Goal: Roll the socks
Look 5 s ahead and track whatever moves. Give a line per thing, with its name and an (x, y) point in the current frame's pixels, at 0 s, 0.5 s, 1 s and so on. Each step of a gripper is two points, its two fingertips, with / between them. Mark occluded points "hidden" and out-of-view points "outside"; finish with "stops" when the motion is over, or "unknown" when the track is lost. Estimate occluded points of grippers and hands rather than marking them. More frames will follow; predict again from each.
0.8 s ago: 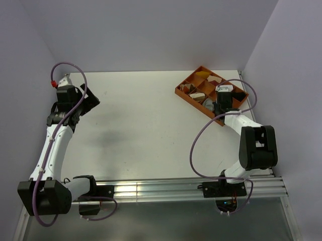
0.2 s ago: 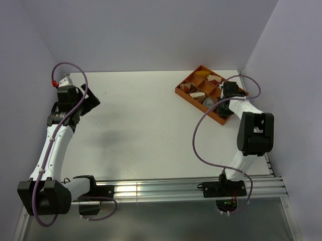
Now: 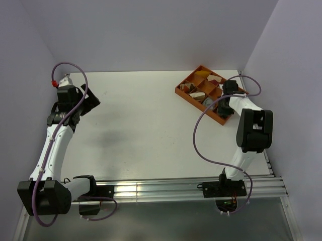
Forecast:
robot's right gripper: (222, 117)/(223, 117) (222, 118)/(224, 118) (221, 115)/(227, 117) (222, 111)/(230, 113) (220, 113)/(229, 115) (220, 115)/(225, 116) (218, 109)/(228, 111) (224, 101)/(228, 102) (224, 106)/(226, 107) (222, 108)/(224, 109) (221, 107)/(226, 109)

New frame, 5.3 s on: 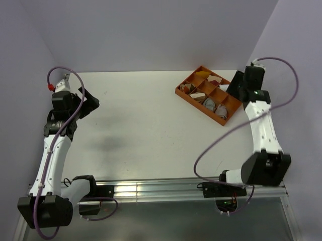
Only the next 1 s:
robot's left gripper: (83, 110)/(97, 100) (56, 92)/(75, 80) (38, 101)/(59, 89)
robot's right gripper: (230, 89)/(241, 94) (278, 88)/(301, 102) (299, 119)/outside

